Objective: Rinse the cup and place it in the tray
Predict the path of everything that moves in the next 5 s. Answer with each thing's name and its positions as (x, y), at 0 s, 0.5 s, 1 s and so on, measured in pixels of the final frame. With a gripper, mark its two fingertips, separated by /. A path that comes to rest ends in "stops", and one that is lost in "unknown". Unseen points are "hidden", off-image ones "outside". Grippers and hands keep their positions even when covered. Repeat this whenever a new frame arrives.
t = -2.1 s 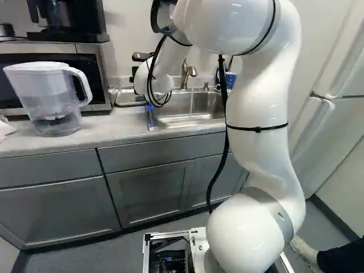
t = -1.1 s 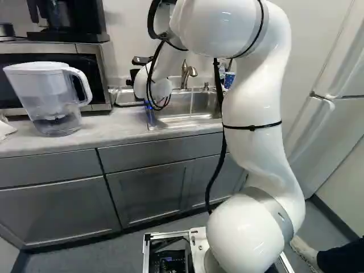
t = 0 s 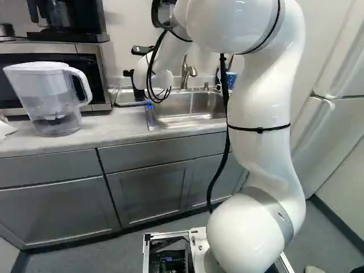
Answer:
black robot gripper: (126, 76)/(151, 75) (126, 71)/(151, 71) (126, 67)/(151, 67) (128, 62)/(153, 62) (132, 59)/(158, 58) (140, 56)/(166, 55) (149, 52)/(174, 50) (154, 47)/(179, 46) (159, 44)/(184, 43) (162, 44)/(186, 42) (163, 46)/(185, 45)

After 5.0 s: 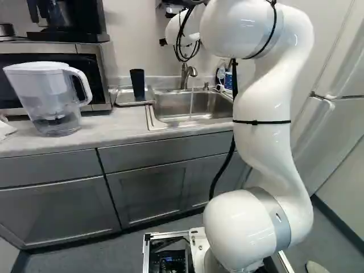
black robot gripper: (163, 46)/(185, 45) (163, 49)/(185, 48) (163, 53)/(185, 52) (163, 56)/(186, 55) (163, 55)/(187, 54) (163, 54)/(187, 53) (163, 53)/(188, 52) (169, 53)/(195, 52) (176, 55)/(204, 53) (185, 68)/(214, 67) (188, 79)/(217, 78)

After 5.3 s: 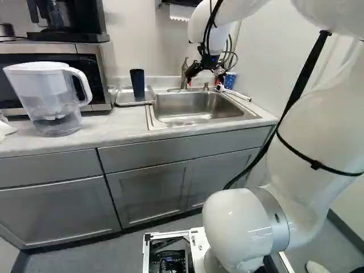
black robot gripper: (189, 85)/(219, 85) (191, 88)/(219, 88) (189, 88)/(218, 88) (185, 84)/(214, 84) (184, 70)/(213, 71) (183, 57)/(211, 58) (182, 47)/(210, 49) (179, 44)/(207, 46) (173, 44)/(200, 46) (168, 45)/(193, 47) (164, 49)/(189, 50)

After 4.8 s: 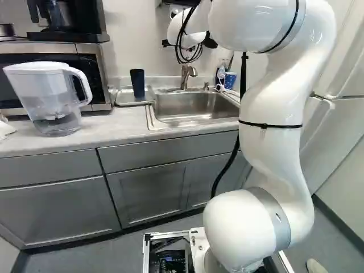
black robot gripper: (165, 48)/(189, 49) (164, 50)/(188, 52) (163, 52)/(187, 53) (163, 54)/(188, 55) (164, 55)/(189, 55) (164, 56)/(189, 56) (171, 57)/(198, 57) (179, 61)/(206, 61) (185, 72)/(213, 72) (188, 83)/(216, 83) (191, 90)/(218, 89)

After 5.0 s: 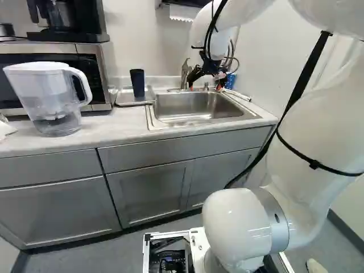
dark blue cup: (138, 83) (138, 83) (138, 83) (139, 82) (140, 81) (142, 80) (144, 78) (146, 76) (148, 75) stops

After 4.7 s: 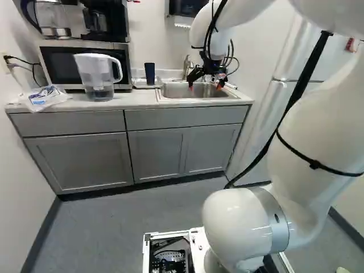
black robot gripper: (191, 90)/(218, 89) (191, 90)/(218, 89) (191, 91)/(218, 90) (190, 94)/(217, 93) (188, 98)/(216, 98) (186, 104)/(215, 104) (185, 110)/(215, 110) (184, 116)/(217, 116) (184, 121)/(218, 121) (185, 125)/(220, 126) (185, 127)/(222, 127)

